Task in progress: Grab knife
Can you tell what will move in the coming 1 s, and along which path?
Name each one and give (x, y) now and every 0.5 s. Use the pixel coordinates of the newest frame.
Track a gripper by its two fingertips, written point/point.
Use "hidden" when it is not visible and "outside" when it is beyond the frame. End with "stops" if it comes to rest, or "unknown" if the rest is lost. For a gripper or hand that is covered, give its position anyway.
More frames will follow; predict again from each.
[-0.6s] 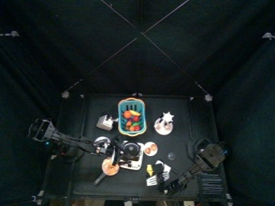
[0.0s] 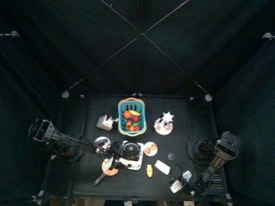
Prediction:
right gripper: (175, 169)/(168, 178) (176, 161)/(168, 173) (176, 161)/(168, 173)

